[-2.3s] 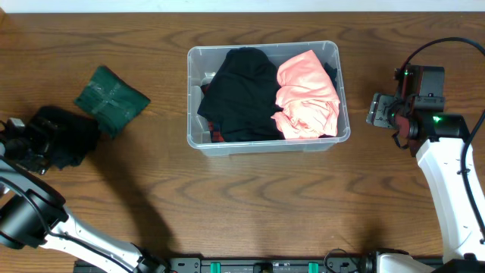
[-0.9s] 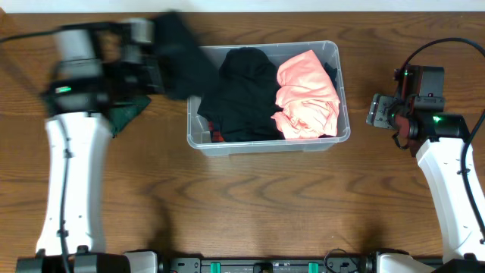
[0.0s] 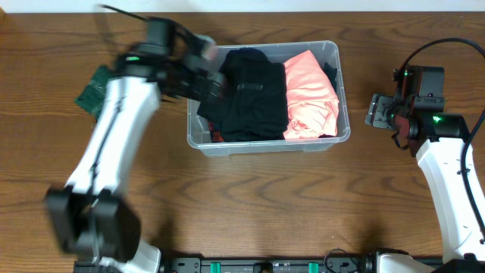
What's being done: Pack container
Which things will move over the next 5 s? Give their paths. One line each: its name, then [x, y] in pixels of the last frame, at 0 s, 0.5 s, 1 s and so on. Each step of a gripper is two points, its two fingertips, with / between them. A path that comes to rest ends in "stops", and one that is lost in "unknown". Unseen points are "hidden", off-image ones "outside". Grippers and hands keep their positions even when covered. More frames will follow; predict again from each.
green taped folded garment: [112, 101] [112, 101] [114, 101] [125, 80] [136, 59] [192, 64] [228, 92] [223, 96] [223, 98] stops
robot's left gripper: [193, 77]/[224, 86] [62, 86]/[99, 72] [83, 111]/[109, 94] [108, 106]/[113, 102] [104, 73]/[105, 72] [203, 73]/[204, 73] [201, 97]/[225, 100] [184, 55]/[191, 57] [230, 90]/[236, 92] [205, 82]/[233, 91] [88, 62]/[133, 55]
robot's right gripper: [373, 106]/[404, 112] [373, 107]/[404, 113] [373, 107]/[404, 113] [373, 109]/[404, 114] [373, 109]/[404, 114] [373, 109]/[404, 114] [373, 109]/[404, 114] [373, 109]/[404, 114] [373, 109]/[404, 114] [371, 106]/[402, 109] [321, 69]/[363, 59]

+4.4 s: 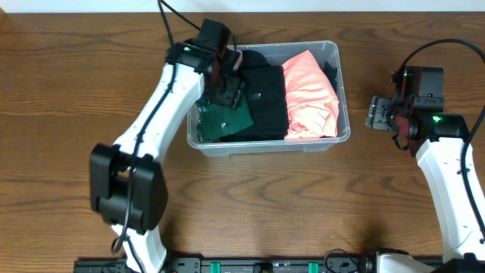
robot's left gripper: [214, 90]/[238, 98] [96, 58]/[142, 53] [89, 80]/[134, 73] [89, 151]/[140, 149] [108, 200]/[155, 197] stops
robot's right gripper: [373, 109]/[403, 114] [324, 72]/[365, 63] [345, 82]/[389, 78] [373, 144]/[423, 146] [362, 192]/[407, 193] [364, 192]/[409, 193] [368, 180]/[415, 181] [354, 151]/[396, 151] stops

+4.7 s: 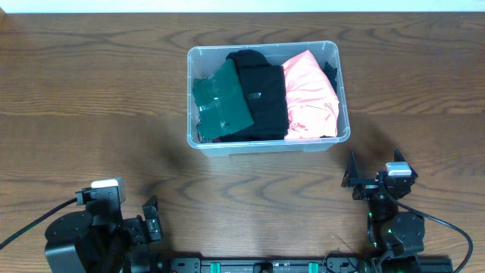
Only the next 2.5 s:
robot's left gripper: [108, 200]/[155, 197] [114, 184]/[159, 183] [125, 159]/[166, 159] [137, 151]/[177, 155] stops

